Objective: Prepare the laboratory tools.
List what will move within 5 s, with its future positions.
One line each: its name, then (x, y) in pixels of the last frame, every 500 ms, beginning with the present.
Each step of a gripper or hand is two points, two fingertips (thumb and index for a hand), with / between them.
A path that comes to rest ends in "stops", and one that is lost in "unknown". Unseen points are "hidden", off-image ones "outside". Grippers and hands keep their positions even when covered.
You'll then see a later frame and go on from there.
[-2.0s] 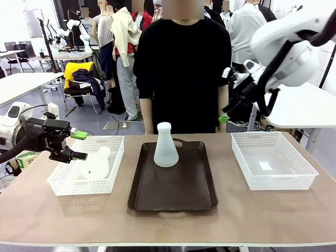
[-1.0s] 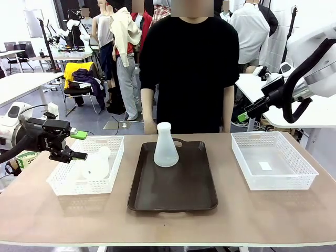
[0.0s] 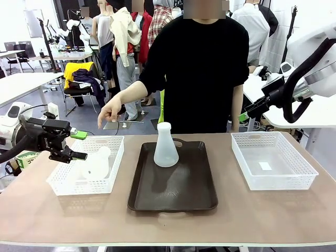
hand on the left: (114, 120)/(99, 128) (117, 119)/(102, 126) (121, 123)/(105, 131) (123, 121)/(108, 129) (126, 122)/(111, 130) (129, 122)/(114, 130) (130, 122)/(115, 131) (131, 123)/(116, 132) (135, 123)/(121, 129) (146, 126)/(136, 129) (156, 132)/(151, 136)
robot's left gripper: (87, 138)/(87, 156) (87, 138)/(87, 156) (87, 138)/(87, 156) (85, 125)/(73, 131) (73, 138)/(51, 135) (85, 135)/(62, 134) (96, 133)/(74, 134) (105, 139)/(85, 140) (110, 147)/(90, 147) (112, 151)/(93, 152) (113, 153)/(94, 153)

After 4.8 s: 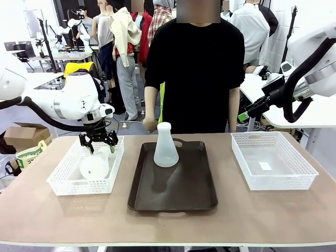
large translucent white conical flask: (96, 164) (96, 164) (96, 164) (96, 164) (96, 164) (96, 164) (96, 164) (96, 164) (94, 165) (91, 167) (89, 165)
hand on the left: (155, 130)/(150, 132) (158, 137)/(154, 141) (160, 141)/(156, 146) stops
hand on the right: (228, 138)/(231, 144) (228, 138)/(231, 144) (228, 138)/(231, 144) (228, 138)/(231, 144) (228, 138)/(231, 144) (228, 138)/(231, 144) (228, 138)/(231, 144) (228, 138)/(232, 144) (227, 137)/(230, 142) (221, 132)/(224, 138) (216, 119)/(209, 118)
robot's left gripper: (113, 153)/(94, 153) (113, 154)/(94, 155) (112, 156)/(100, 157) (111, 156)/(100, 157) (111, 156)/(100, 157) (111, 156)/(100, 157) (111, 156)/(100, 157) (111, 156)/(100, 157) (110, 156)/(98, 157) (106, 156)/(94, 157) (105, 152)/(93, 152)

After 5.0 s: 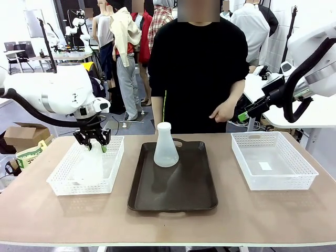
large translucent white conical flask: (89, 165) (88, 162) (88, 161) (89, 160) (90, 160) (91, 154) (99, 144) (104, 138) (102, 143) (107, 145) (134, 151)
hand on the right: (216, 119)/(209, 118) (207, 107)/(202, 106) (199, 119)/(193, 125) (191, 131)/(184, 143) (194, 131)/(187, 142) (195, 132)/(188, 144) (196, 131)/(189, 143) (197, 131)/(190, 143) (197, 131)/(190, 142) (200, 128)/(193, 139) (207, 116)/(202, 126)
robot's left gripper: (105, 152)/(93, 152) (101, 146)/(89, 146) (101, 142)/(89, 142) (101, 140)/(89, 140) (102, 141)/(90, 141) (102, 135)/(90, 134) (105, 122)/(94, 119) (114, 119)/(109, 115) (108, 127)/(110, 120) (108, 128)/(110, 121) (134, 137)/(140, 127)

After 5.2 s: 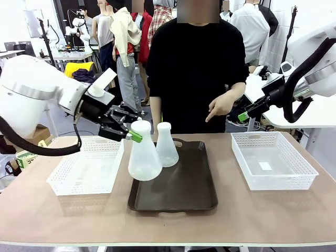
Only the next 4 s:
large translucent white conical flask: (144, 153) (161, 156) (165, 159) (166, 163) (166, 165) (166, 166) stops
hand on the left: (160, 141)/(156, 146) (160, 141)/(156, 146) (162, 141)/(158, 146) (161, 141)/(157, 146) (158, 141)/(155, 147) (154, 142)/(150, 147) (149, 143)/(146, 148) stops
hand on the right: (209, 111)/(206, 121) (224, 133)/(228, 138) (227, 138)/(230, 143) (225, 138)/(228, 144) (222, 138)/(225, 144) (217, 139)/(220, 144) (213, 139)/(216, 145) stops
robot's left gripper: (144, 140)/(150, 129) (162, 144)/(166, 134) (166, 147)/(169, 138) (167, 150)/(171, 140) (167, 153)/(171, 144) (162, 156)/(169, 142) (159, 156)/(166, 142) stops

